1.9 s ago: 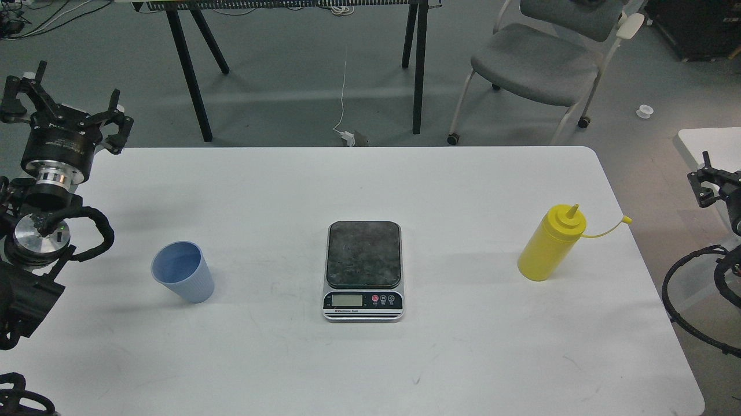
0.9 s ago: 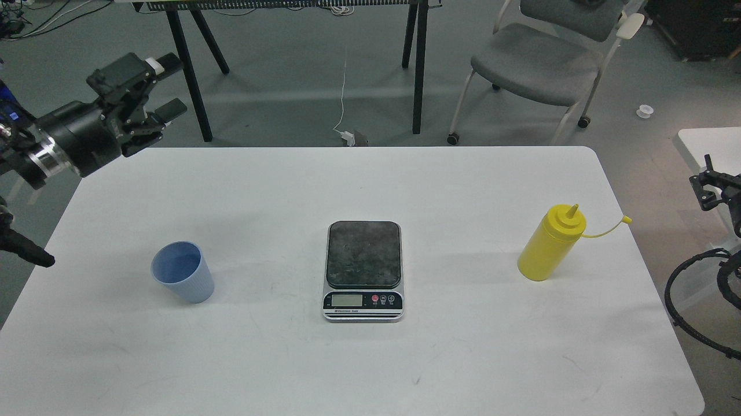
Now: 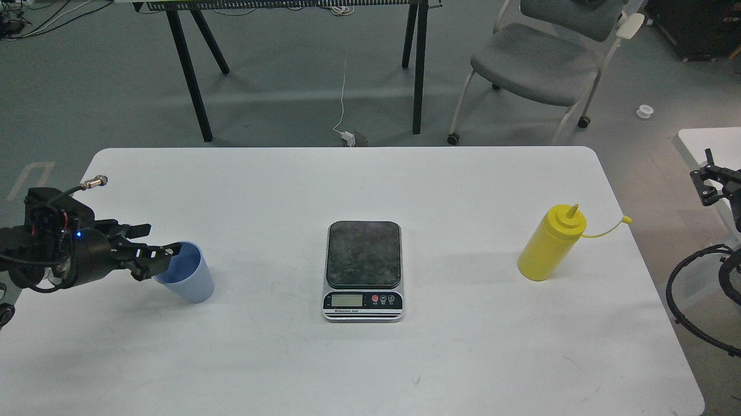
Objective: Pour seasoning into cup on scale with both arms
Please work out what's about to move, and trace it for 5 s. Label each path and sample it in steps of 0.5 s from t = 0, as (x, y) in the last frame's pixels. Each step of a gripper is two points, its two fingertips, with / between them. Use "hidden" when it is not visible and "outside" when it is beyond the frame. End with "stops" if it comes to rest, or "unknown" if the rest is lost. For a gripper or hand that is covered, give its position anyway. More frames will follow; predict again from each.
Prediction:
blue plastic cup: (183, 273) (186, 273) (275, 195) (345, 219) (368, 230) stops
robot's left gripper: (175, 249)/(155, 235) (175, 259)/(174, 258) (254, 183)/(253, 183) (365, 203)/(364, 202) (361, 221)/(353, 211) (369, 203)/(341, 179) (316, 40)/(304, 79) outside outside/(189, 1) outside/(190, 22) outside/(194, 23)
robot's right gripper: outside/(713, 150) outside/(710, 151) outside/(717, 153) outside/(737, 155) outside/(740, 154) outside outside (722, 255)/(661, 272) (617, 260)/(566, 279) (583, 236)/(532, 255) (597, 249)/(546, 265)

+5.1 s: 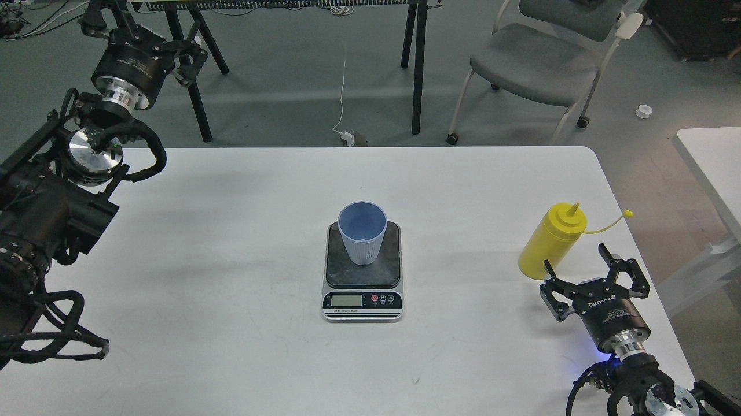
yellow squeeze bottle: (552, 240) (553, 240) (552, 235) (566, 169) (491, 108) (404, 103) (367, 130) (355, 138) (445, 101) (535, 123) (532, 196)
robot's left gripper: outside/(194, 22) outside/(197, 30) outside/(199, 31) outside/(199, 29) (135, 15)/(191, 50) (126, 55)/(181, 84) (124, 55)/(179, 83) (119, 46)/(176, 74) (119, 37)/(176, 67) (124, 41)/(180, 71) (121, 47)/(177, 77)
robot's right gripper: (600, 247)/(550, 262) (577, 234)/(528, 247) (557, 218)/(534, 223) (570, 149)/(547, 158) (473, 56)/(462, 77) (359, 108)/(370, 112) (337, 146)/(351, 138) (328, 152)/(341, 145) (407, 93)/(414, 100) (537, 97)/(526, 113) (535, 183)/(517, 194)

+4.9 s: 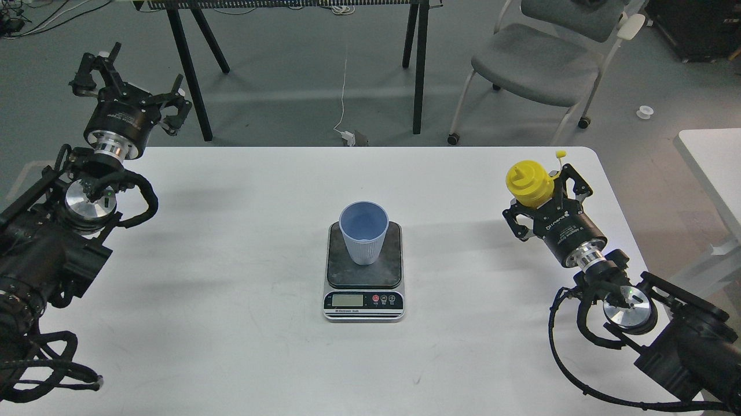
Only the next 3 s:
yellow squeeze bottle: (533, 191) (530, 227) (523, 232) (537, 241) (551, 248) stops
robot's left gripper: (122, 47)/(178, 77) (141, 31)/(198, 63) (138, 28)/(195, 60) (136, 28)/(193, 60) (133, 28)/(190, 60) (122, 25)/(180, 58) (115, 27)/(174, 60)
robot's right gripper: (533, 172)/(516, 184) (534, 208)/(514, 217) (528, 212)/(505, 221) (547, 224)/(502, 240) (582, 241)/(533, 255) (653, 298)/(601, 316) outside/(735, 185)

